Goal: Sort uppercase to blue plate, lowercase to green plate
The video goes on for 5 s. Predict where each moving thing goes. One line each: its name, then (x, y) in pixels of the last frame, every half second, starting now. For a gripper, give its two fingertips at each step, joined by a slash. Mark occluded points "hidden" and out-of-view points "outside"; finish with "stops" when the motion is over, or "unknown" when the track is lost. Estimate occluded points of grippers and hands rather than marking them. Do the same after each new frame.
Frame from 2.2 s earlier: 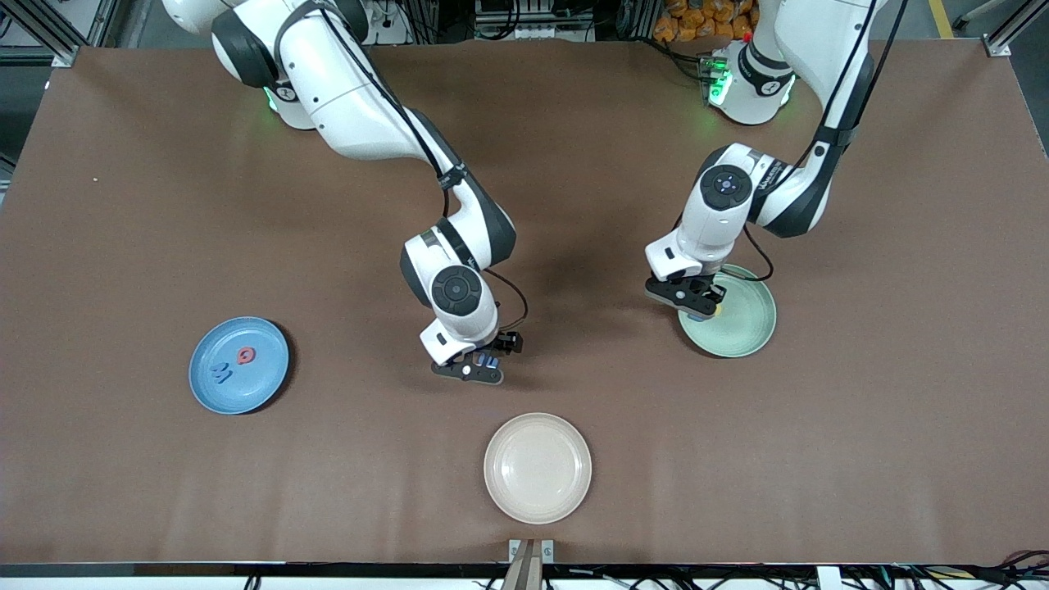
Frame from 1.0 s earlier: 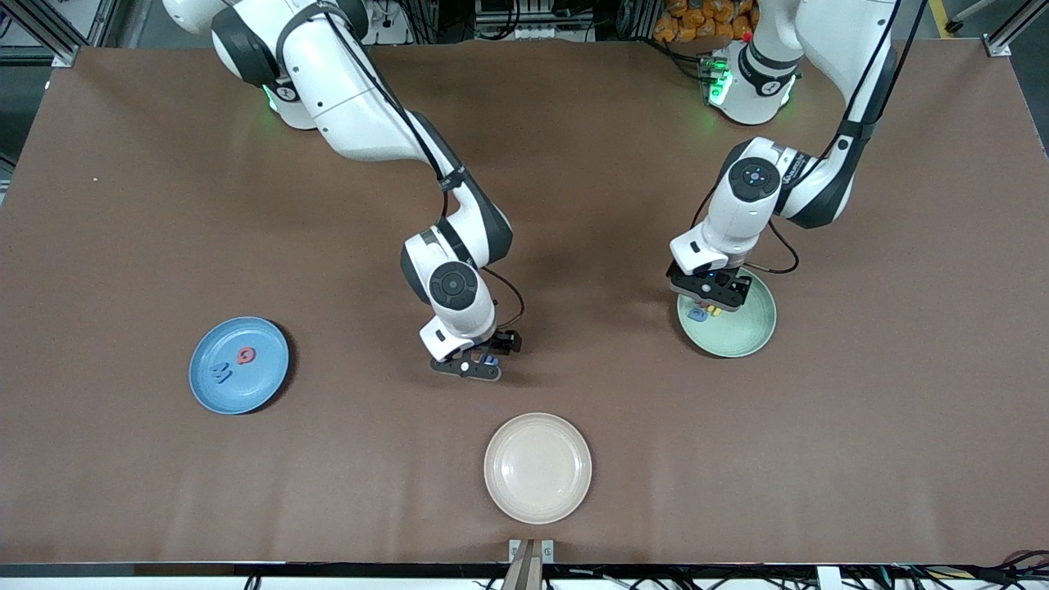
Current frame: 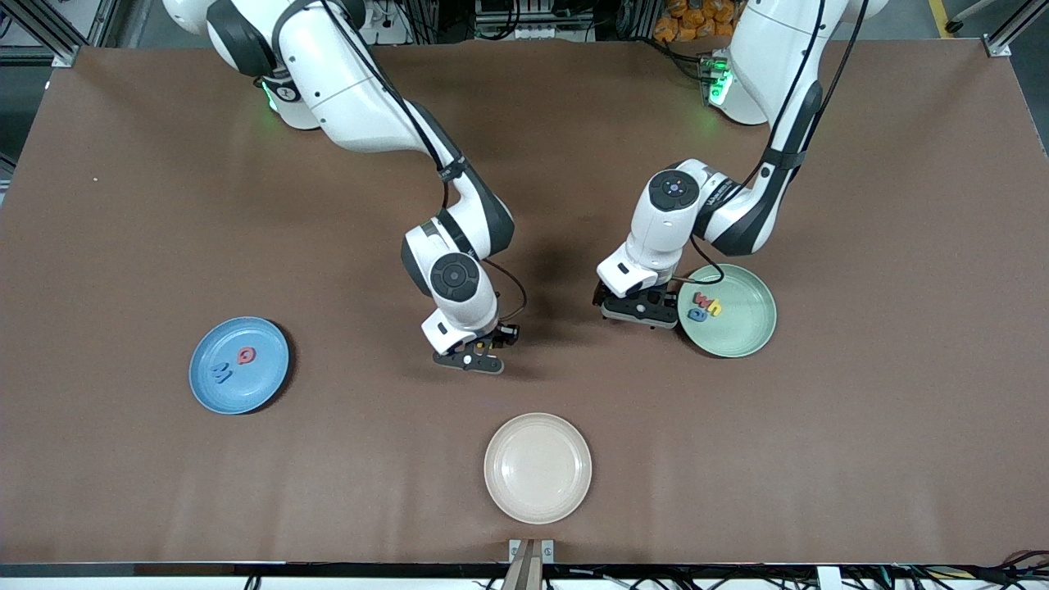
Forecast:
yellow letter H: (483, 344) (483, 344) hidden hidden hidden (243, 387) stops
robot's left gripper: (606, 317)/(650, 326) (604, 325)/(649, 333) (580, 336)/(628, 343) (535, 353)/(581, 362) (504, 359)/(549, 372) (476, 344)/(516, 362) (472, 349)/(511, 369) (480, 363)/(519, 382) (465, 357)/(504, 377) stops
robot's right gripper: (478, 338)/(502, 341) (481, 337)/(496, 339) (423, 346)/(439, 347) (308, 368)/(325, 367) (249, 376)/(267, 374) (212, 377)/(241, 373) (197, 379)/(248, 371) (197, 378)/(247, 370) (188, 376)/(239, 369) stops

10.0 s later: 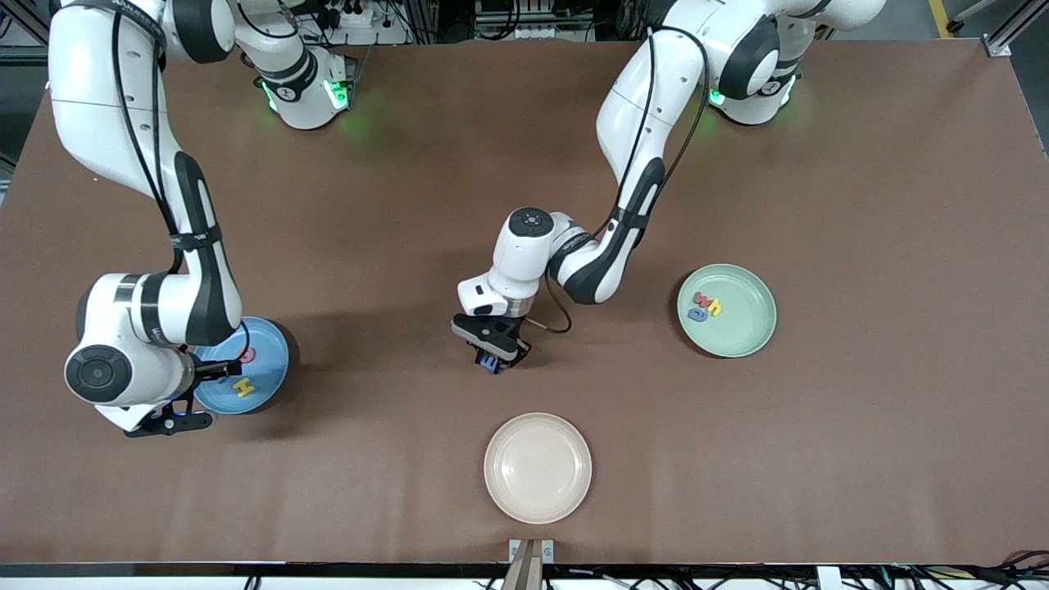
blue letter m: (488, 362) (488, 362) hidden hidden hidden hidden (731, 311) stops
robot's left gripper: (478, 362)/(494, 371) (488, 362)/(505, 370) (546, 361)/(563, 370) (626, 328)/(643, 339) (713, 318)/(729, 332) (722, 305)/(736, 318) (719, 295)/(747, 322) (719, 304)/(757, 332) (771, 323)/(818, 337) (865, 318)/(923, 314) (910, 285)/(976, 280)
robot's right gripper: (181, 376)/(231, 370) (184, 376)/(234, 370) (234, 374)/(282, 372) (348, 362)/(394, 354) (439, 347)/(479, 325) (440, 341)/(473, 312) (443, 336)/(474, 307) (449, 335)/(478, 305) (454, 332)/(471, 315) (454, 333)/(464, 324) (370, 353)/(383, 346)

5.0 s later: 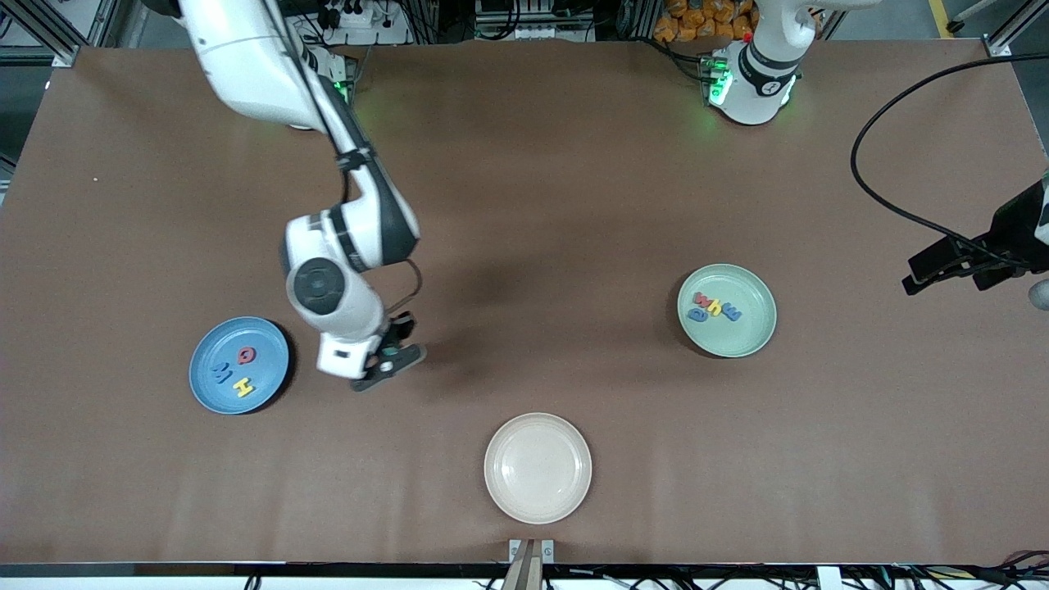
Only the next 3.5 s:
robot's left gripper: (910, 289)/(975, 284) (916, 262)/(983, 257) (913, 248)/(978, 242) (927, 246)/(993, 239) (937, 245)/(1003, 238) (937, 245)/(1003, 239) (925, 227)/(994, 223) (902, 190)/(976, 191)
robot's right gripper: (383, 351)/(396, 344) (265, 364)/(278, 358) (223, 367)/(255, 354) (158, 359)/(212, 345) (104, 305)/(165, 297) (43, 260)/(114, 253) (60, 235)/(129, 230) (52, 226)/(123, 221)

